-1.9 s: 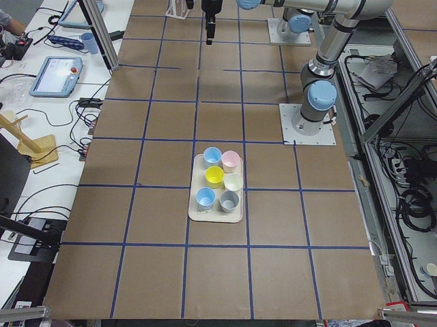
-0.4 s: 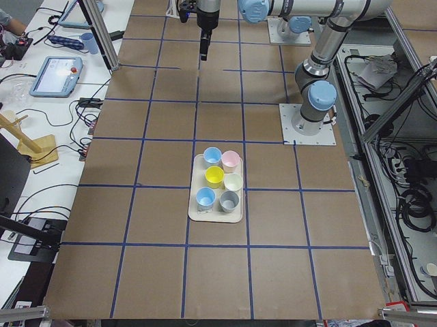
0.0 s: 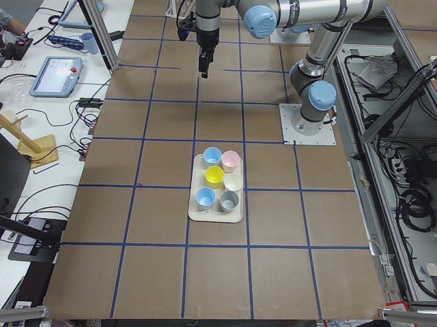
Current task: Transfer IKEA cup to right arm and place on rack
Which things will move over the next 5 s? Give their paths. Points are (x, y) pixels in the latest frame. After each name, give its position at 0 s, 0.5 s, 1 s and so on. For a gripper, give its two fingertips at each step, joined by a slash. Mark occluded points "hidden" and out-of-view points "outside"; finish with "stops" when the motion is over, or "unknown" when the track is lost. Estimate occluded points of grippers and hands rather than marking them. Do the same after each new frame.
yellow cup: (214, 176) (214, 176) (214, 176) (214, 176) (214, 176) (214, 176) (214, 177) (213, 177) (208, 167) (205, 145) (208, 101)
robot's left gripper: (205, 78)/(210, 64) (209, 112)/(218, 96) (201, 139)/(214, 124) (199, 165)/(215, 152) (202, 179)/(219, 167) (199, 186)/(216, 175) (202, 186)/(214, 176) (206, 182)/(209, 180) (200, 177)/(201, 177) (197, 148)/(197, 147) (205, 100)/(205, 99)

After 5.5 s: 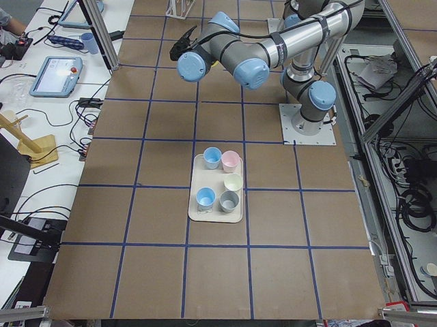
yellow cup: (211, 58) (206, 31) (203, 10) (204, 4) hidden hidden hidden hidden hidden hidden hidden
robot's left gripper: (205, 64)/(205, 63) (203, 37)/(203, 36) (201, 16)/(201, 16) (200, 4)/(200, 4) (201, 0)/outside outside outside outside outside (205, 2)/outside outside

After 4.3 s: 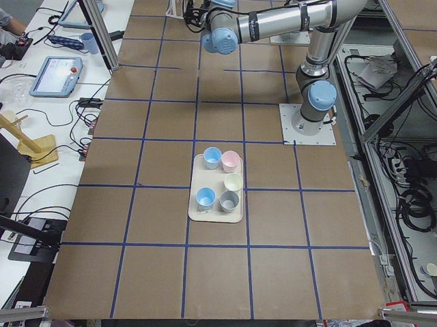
robot's left gripper: (204, 3)/outside outside (215, 3)/outside (219, 14)/outside (223, 30)/(225, 7) (222, 34)/(226, 15) (209, 40)/(214, 25) (197, 44)/(202, 31) (198, 51)/(199, 38) (204, 55)/(202, 40) (205, 52)/(204, 38)

